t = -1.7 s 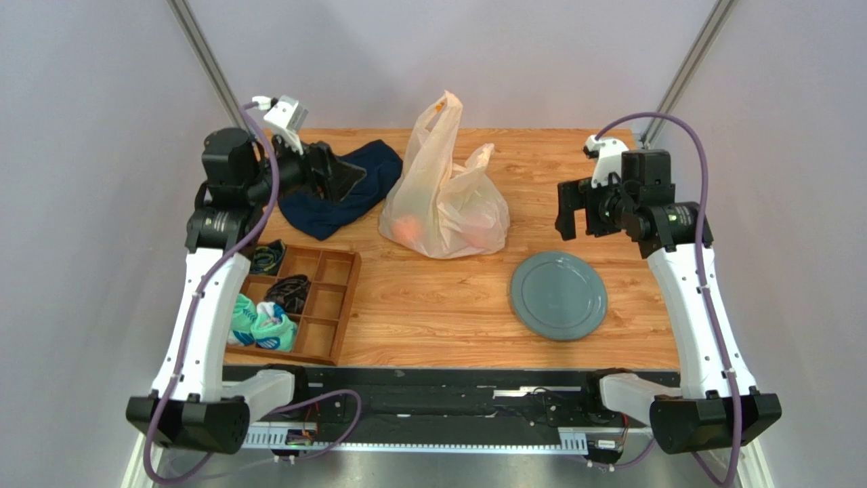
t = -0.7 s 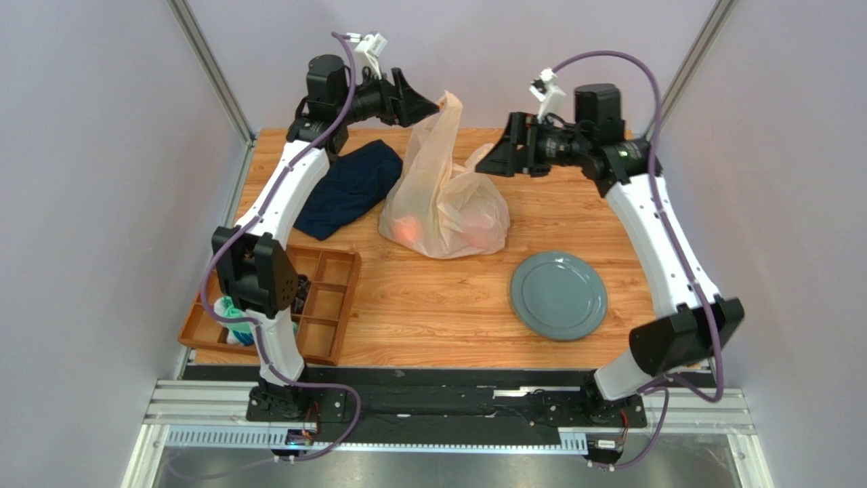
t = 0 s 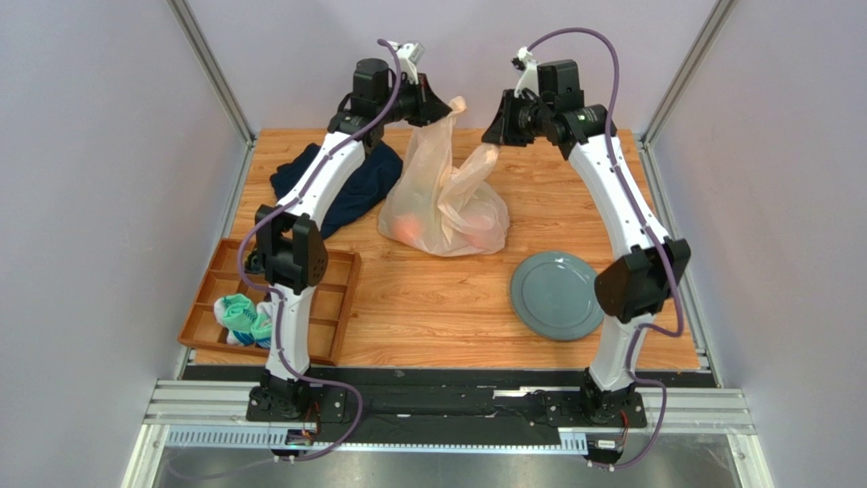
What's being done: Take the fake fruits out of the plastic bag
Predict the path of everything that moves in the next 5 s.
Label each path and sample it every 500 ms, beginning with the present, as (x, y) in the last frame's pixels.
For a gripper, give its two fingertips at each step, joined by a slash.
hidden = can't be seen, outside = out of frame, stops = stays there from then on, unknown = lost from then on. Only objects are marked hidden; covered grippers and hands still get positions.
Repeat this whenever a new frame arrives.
translucent plastic bag: (442, 194) (467, 160) (459, 183) (454, 195) (448, 184) (460, 128) (469, 165) (474, 217) stops
red apple: (478, 233) (482, 214) (487, 212) (488, 214) (488, 205) (493, 157) (504, 189) (515, 235) stops
orange: (406, 226) (424, 195) hidden hidden (427, 220) (434, 166) (446, 193) (457, 233) (456, 236) stops
robot's left gripper: (452, 108)/(452, 108) (429, 51)/(429, 51) (418, 179)/(418, 179) (408, 201)/(408, 201) (404, 179)/(404, 179) (396, 57)/(396, 57) (403, 222)/(403, 222) (400, 230)/(400, 230) stops
robot's right gripper: (486, 138)/(487, 138) (560, 47)/(560, 48) (540, 142)/(563, 137) (483, 143)/(516, 135) (472, 114)/(473, 114) (526, 40)/(526, 40) (536, 233)/(565, 223) (493, 210)/(510, 190) (469, 247)/(470, 245) (481, 252)/(485, 248) (475, 242)/(498, 225)

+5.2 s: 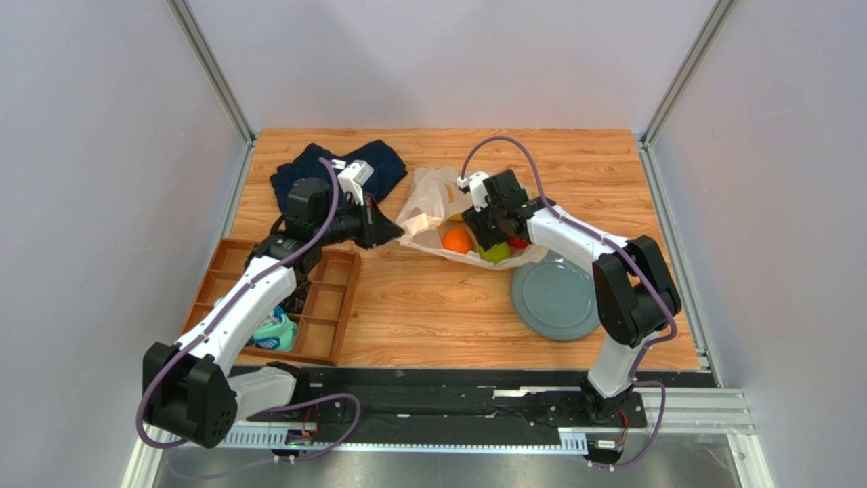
green pear: (494, 248) (492, 239) (532, 233) (581, 251) (576, 280) stops
robot's right gripper: (480, 242)/(495, 231) (478, 221)/(478, 220) (496, 211)/(496, 210) (577, 230)/(578, 229) (566, 264)/(566, 264) (567, 266)/(568, 265) (566, 263)/(577, 259) (545, 207)/(565, 195) (471, 238)/(474, 236) (488, 236)/(492, 232) (518, 217)/(528, 206)

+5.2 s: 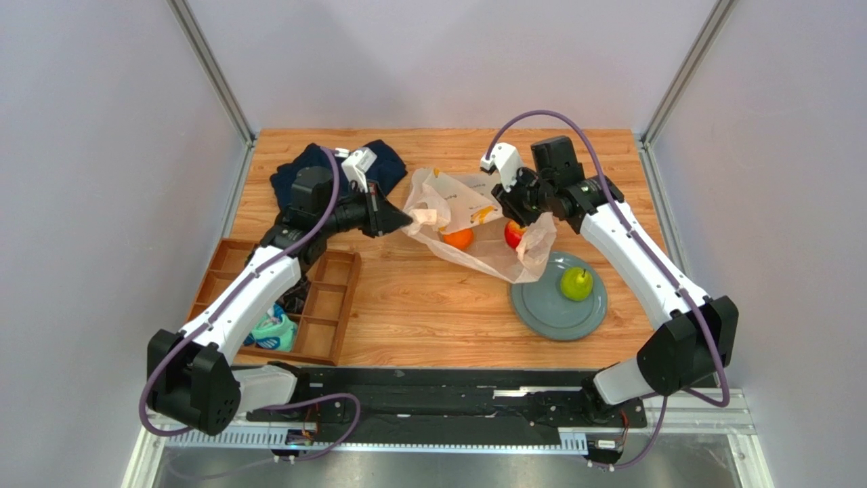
red apple: (518, 235) (518, 237) (518, 233) (520, 230) (514, 234) (497, 241) (497, 243) (498, 242) (498, 239) (500, 234) (523, 258)
robot's left gripper: (412, 219)/(412, 219) (419, 203)/(419, 203) (426, 205)/(426, 205) stops
robot's right gripper: (505, 214)/(511, 207) (495, 233)/(497, 230) (508, 231)/(518, 212) (515, 231)/(524, 212) (515, 217)/(515, 217) (499, 221)/(505, 210) (483, 244)/(489, 225) (491, 240)/(498, 207) (500, 253)/(507, 222) (493, 237)/(501, 210) (534, 292)/(541, 258)

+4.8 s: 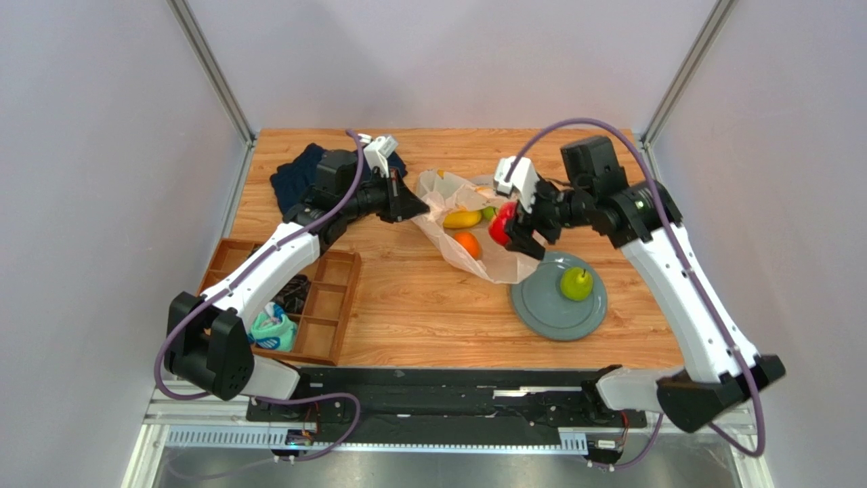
red apple: (505, 226) (552, 309) (536, 280) (538, 272) (545, 266) (547, 266) (547, 267) (546, 267) (546, 267) (546, 267) hidden
orange: (466, 247) (465, 238) (466, 233) (466, 231) (466, 232) (467, 233) (467, 234) (474, 233) (475, 232) (486, 231) (532, 297)
robot's left gripper: (429, 208)/(429, 208) (428, 202)/(428, 202) (421, 202)/(421, 202) (419, 209)/(419, 209) (421, 208)/(421, 208) (421, 218)/(421, 218) (412, 223)/(412, 223) stops
robot's right gripper: (508, 245)/(519, 212) (555, 329)/(557, 296) (535, 293)/(539, 265) (534, 282)/(541, 250) (527, 269)/(537, 231) (485, 233)/(496, 212) (456, 235)/(475, 212) (457, 238)/(477, 215) (460, 236)/(474, 218) (469, 230)/(481, 207) (520, 319)/(527, 293)

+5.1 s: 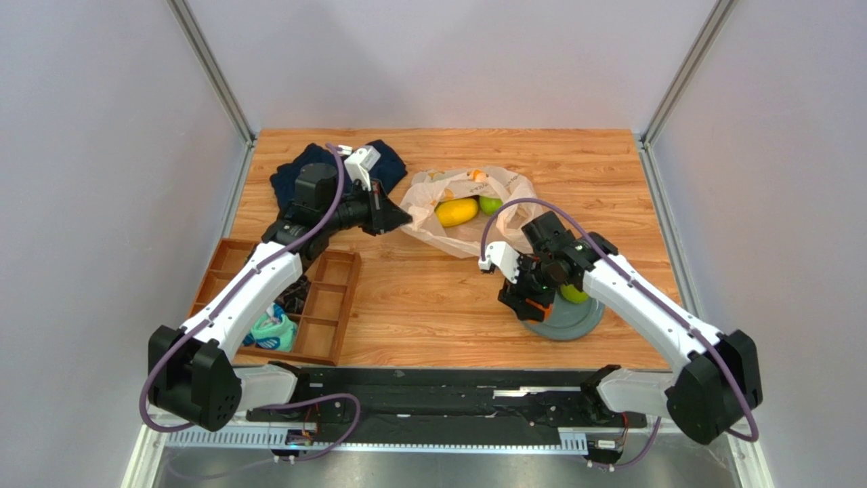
translucent plastic bag: (471, 213) (470, 211) (469, 212) (467, 217) (455, 238) (448, 251) (448, 250) (446, 230) (447, 237) (456, 253) (450, 254)
orange: (539, 308) (535, 287) (546, 294) (554, 301) (547, 294) stops
green apple: (490, 203) (492, 203) (490, 203) hidden (474, 226) hidden (470, 241) hidden (463, 252) stops
yellow mango: (457, 211) (457, 211) (457, 211) (453, 215) (433, 238) (433, 251) (436, 248) hidden (447, 252) (434, 252) (435, 252)
dark brown fruit: hidden (469, 195) (469, 195) hidden (455, 217) hidden hidden (448, 224) (441, 229) (444, 233) hidden
robot's left gripper: (411, 217)/(411, 217) (406, 217)/(406, 217) (405, 220)/(405, 220) (403, 226)/(403, 226) (389, 230)/(389, 230) (377, 260)/(377, 260) (378, 229)/(378, 229) (384, 186)/(384, 186) (394, 206)/(394, 206) (390, 241)/(390, 241) (392, 237)/(392, 237)
robot's right gripper: (521, 316)/(527, 291) (516, 295)/(521, 269) (510, 289)/(517, 251) (473, 243)/(481, 222) (469, 283)/(472, 269) (465, 259)/(473, 240) (469, 243)/(483, 221) (472, 251)/(477, 234) (463, 253)/(472, 231) (477, 267)/(486, 241) (467, 266)/(477, 243)

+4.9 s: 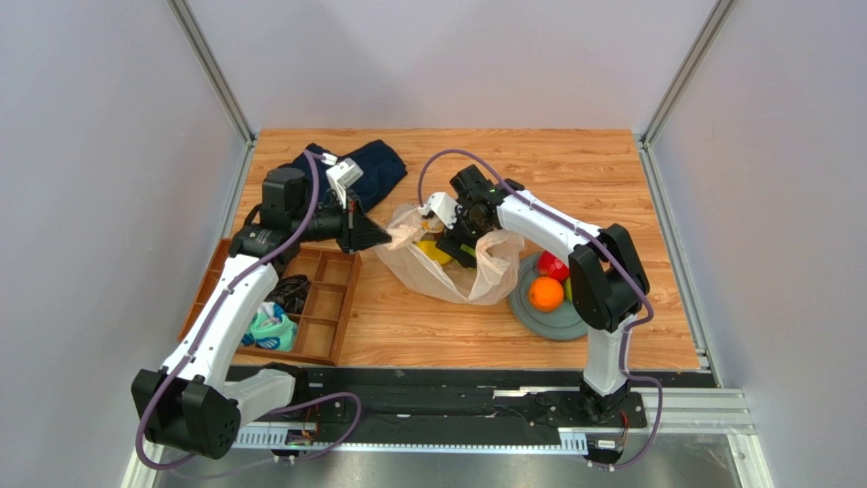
green apple: (465, 251) (457, 241) (473, 229) hidden hidden hidden (562, 309) stops
robot's left gripper: (391, 238)/(391, 238) (394, 229)/(394, 229) (395, 213)/(395, 213) (391, 207)/(391, 207) (385, 208)/(385, 208) (380, 210)/(380, 210) (381, 237)/(381, 237) (375, 256)/(375, 256) (373, 279)/(373, 279) (373, 267)/(373, 267) (377, 270)/(377, 270)
robot's right gripper: (465, 265)/(477, 238) (461, 253)/(468, 230) (468, 241)/(474, 212) (555, 334)/(559, 304) (570, 337)/(571, 308) (572, 337)/(574, 294) (516, 256)/(526, 215) (450, 280)/(452, 264) (445, 321)/(446, 298) (443, 273)/(443, 258) (457, 269)/(457, 251)

